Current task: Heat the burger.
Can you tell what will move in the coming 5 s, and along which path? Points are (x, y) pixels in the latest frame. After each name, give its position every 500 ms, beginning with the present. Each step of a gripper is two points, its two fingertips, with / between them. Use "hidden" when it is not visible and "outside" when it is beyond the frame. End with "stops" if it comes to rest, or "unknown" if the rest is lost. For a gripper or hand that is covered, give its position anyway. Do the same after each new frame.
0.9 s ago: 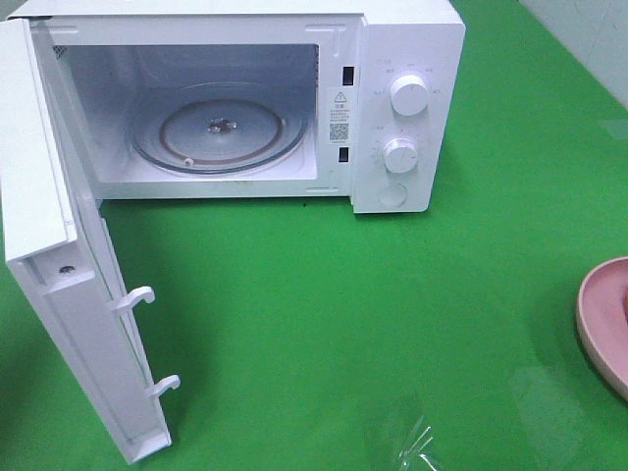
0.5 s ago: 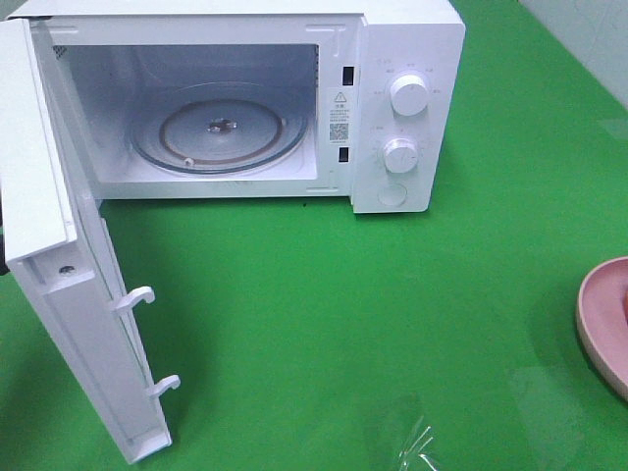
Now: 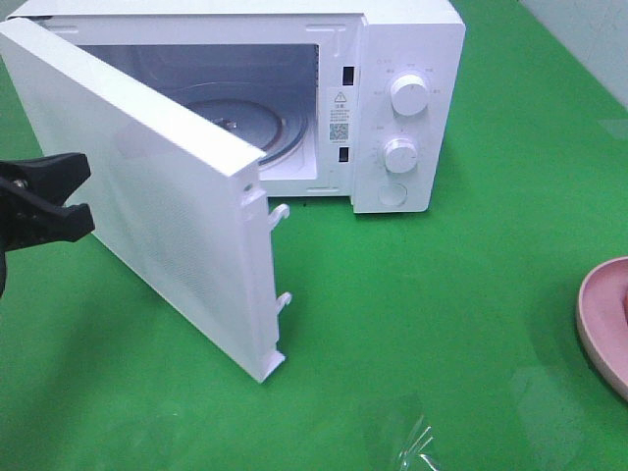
white microwave door: (147, 191) (186, 155) (197, 131) (199, 123) stops
black robot gripper: (87, 165)/(92, 219) (153, 147)/(171, 184) (235, 128)/(262, 156) (292, 113)/(323, 138) (303, 147)/(325, 178) (305, 193)/(314, 232) (306, 238)/(303, 286) (132, 180)/(139, 250) outside outside outside

